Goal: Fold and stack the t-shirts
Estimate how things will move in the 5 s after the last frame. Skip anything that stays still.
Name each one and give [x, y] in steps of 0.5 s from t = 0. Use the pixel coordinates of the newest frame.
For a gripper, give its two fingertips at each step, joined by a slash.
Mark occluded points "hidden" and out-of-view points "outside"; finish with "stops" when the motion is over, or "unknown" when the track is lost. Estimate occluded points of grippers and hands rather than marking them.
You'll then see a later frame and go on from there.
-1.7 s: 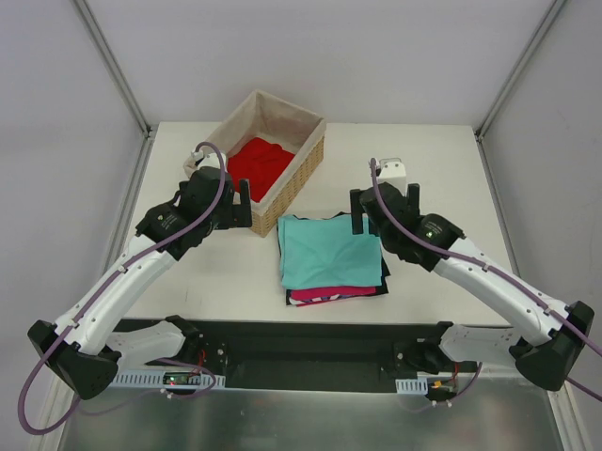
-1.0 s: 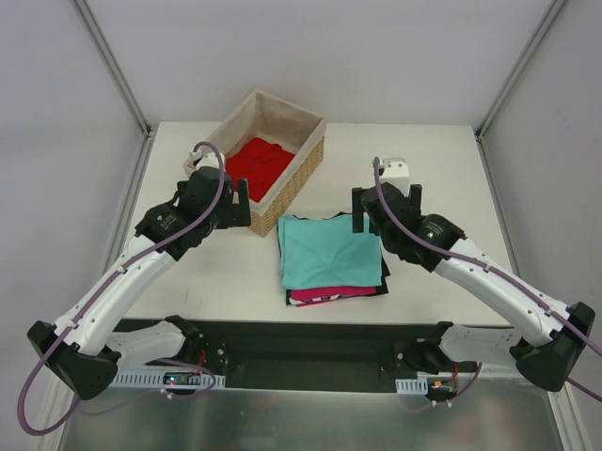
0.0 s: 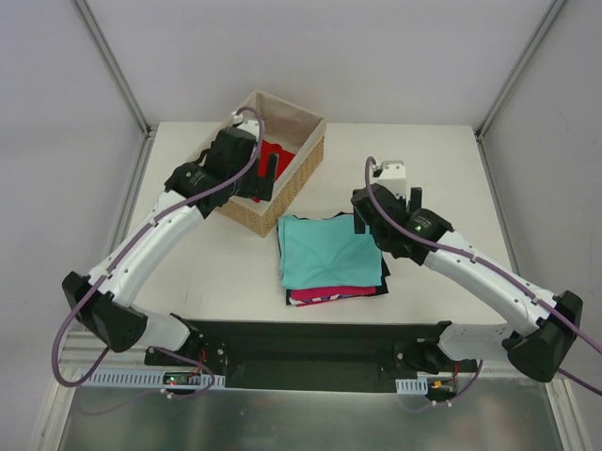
wicker basket with cloth liner: [258, 162] [253, 161] [248, 160] [238, 162] [187, 193] [166, 223] [157, 226] [151, 223] [149, 223] [146, 230] [142, 233]
red t-shirt: [254, 170] [248, 170] [242, 169] [232, 172] [191, 200] [171, 234] [163, 237] [157, 233] [153, 235] [149, 242] [146, 244]
robot's left gripper: [232, 177]/[268, 186] [288, 159]/[313, 175] [285, 157]/[302, 167] [279, 167]/[281, 168] [228, 188]/[230, 188] [207, 217]/[209, 217] [195, 212]/[197, 212] [199, 205]/[201, 205] [204, 212]/[206, 212] [199, 224]/[201, 224] [178, 225]/[205, 225]
robot's right gripper: [368, 216]/[405, 215] [375, 221]/[412, 220] [379, 223]/[417, 223] [376, 224]/[413, 223] [368, 225]/[405, 225] [364, 226]/[401, 225] stops

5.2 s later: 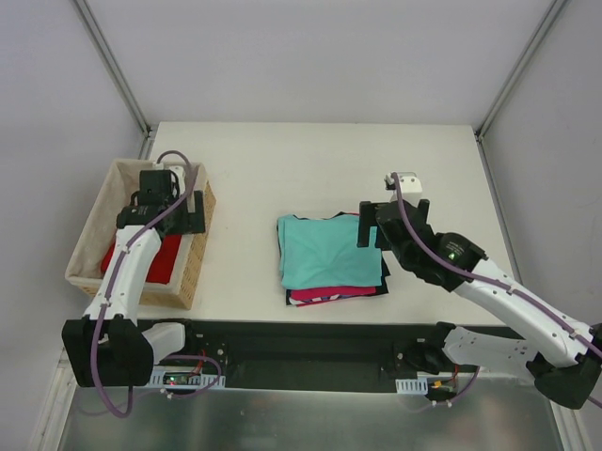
stack of folded t-shirts with teal top: [331, 258] [331, 258] [331, 258] [331, 258] [331, 258] [331, 258] [327, 247] [329, 236] [340, 233] [358, 228] [375, 218]
robot's left gripper: [164, 226]/[200, 225] [173, 170]/[213, 170] [198, 201]/[234, 203] stops
robot's right gripper: [362, 226]/[399, 224] [339, 238]/[373, 230] [298, 267]/[328, 255] [307, 255]/[339, 244] [310, 251]/[343, 242] [311, 260]/[342, 253] [306, 250]/[336, 247] [311, 234]/[341, 234] [321, 234]/[351, 232] [343, 226]/[373, 224] [362, 212]/[392, 211]

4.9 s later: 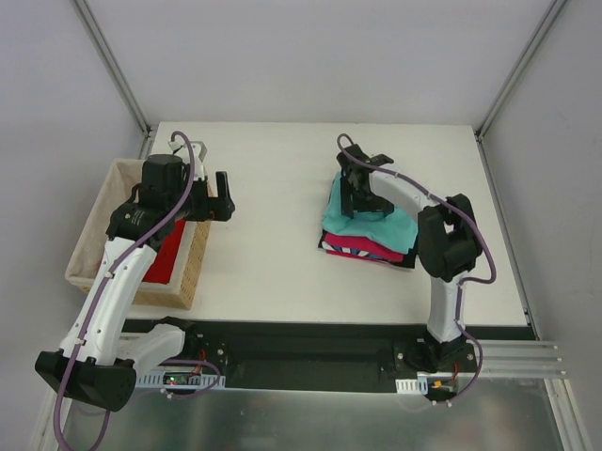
stack of folded t-shirts with teal top: [370, 220] [389, 212] [399, 206] [413, 184] [430, 171] stops
robot's left gripper: [199, 203]/[234, 205] [202, 205]/[238, 208] [203, 205]/[238, 209] [206, 207]/[241, 210] [211, 209]/[245, 212] [208, 207]/[242, 211] [206, 211]/[241, 216] [207, 212]/[242, 217] [215, 217]/[248, 223] stops
robot's right gripper: [356, 216]/[386, 214] [377, 207]/[406, 209] [386, 199]/[415, 202] [399, 179]/[427, 182] [417, 166]/[445, 169] [416, 140]/[449, 143] [435, 193]/[468, 204] [451, 182]/[480, 196] [454, 182]/[482, 195] [466, 198]/[494, 211] [464, 203]/[492, 215]

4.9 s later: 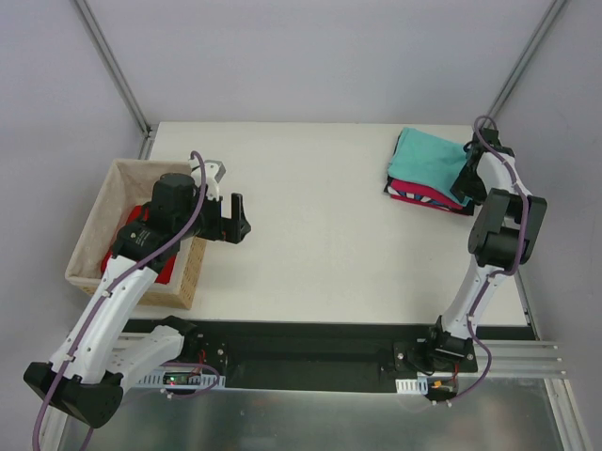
stack of folded t-shirts with teal top: [433, 171] [432, 167] [432, 163] [432, 162] [432, 162] [432, 162] [435, 161] [441, 155] [445, 151] stops
robot's left gripper: [217, 218]/[250, 226] [215, 218]/[249, 225] [215, 218]/[249, 225] [214, 218]/[248, 225] [213, 217]/[247, 224] [212, 217]/[246, 224] [212, 217]/[246, 224] [213, 214]/[247, 221] [211, 214]/[246, 220] [178, 189]/[219, 190] [147, 213]/[186, 203]
robot's right gripper: [465, 201]/[493, 214] [466, 195]/[494, 206] [469, 185]/[496, 195] [428, 142]/[460, 152] [387, 167]/[415, 174] [381, 169]/[408, 177] [383, 173]/[409, 182] [392, 162]/[416, 173] [402, 155]/[424, 169] [387, 126]/[419, 135] [335, 204]/[367, 200]

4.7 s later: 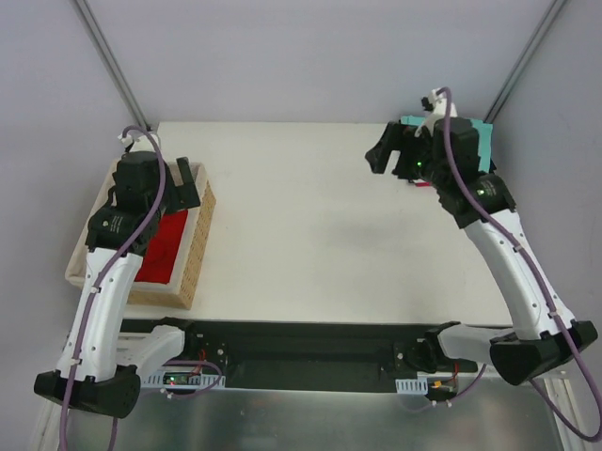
robot's left gripper: [152, 198]/[193, 190] [146, 224]/[183, 211] [137, 246]/[171, 230] [143, 266]/[173, 246] [149, 270]/[177, 250] [154, 269]/[173, 253] [153, 264]/[175, 246] [151, 252]/[171, 235] [156, 261]/[174, 246] [164, 255]/[164, 254] [156, 216]/[157, 215]
robot's right gripper: [368, 154]/[401, 157] [331, 212]/[362, 207] [334, 226]/[365, 220] [333, 227]/[363, 221] [334, 233]/[364, 227] stops

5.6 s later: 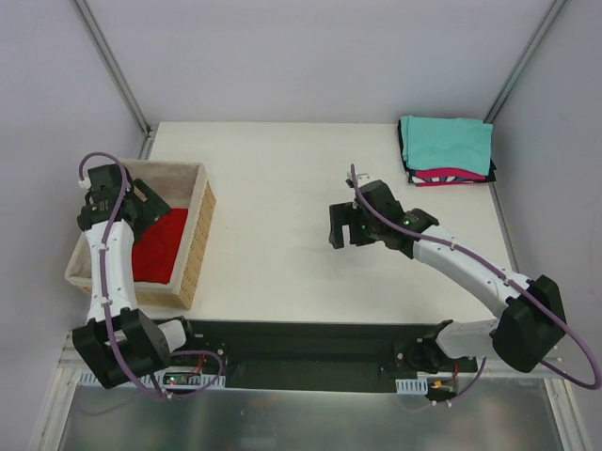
red t-shirt: [146, 244] [146, 244] [146, 244] [146, 244] [148, 238] [167, 205] [225, 179] [297, 229] stops
robot's left gripper: [140, 235]/[165, 212] [143, 259]/[167, 240] [154, 265]/[165, 257] [160, 261]/[162, 260] [158, 226]/[159, 225] [165, 178]/[167, 177] [252, 111]/[253, 111] [289, 203]/[315, 203] [276, 162]/[309, 164] [188, 201]/[225, 191] [186, 222]/[222, 212]
robot's right gripper: [331, 239]/[360, 233] [329, 240]/[358, 234] [329, 240]/[358, 234] [330, 243]/[360, 237] [330, 242]/[360, 236] [330, 242]/[360, 236] [332, 242]/[362, 236] [357, 233]/[391, 230] [361, 235]/[396, 232] [355, 238]/[389, 234] [355, 238]/[388, 234]

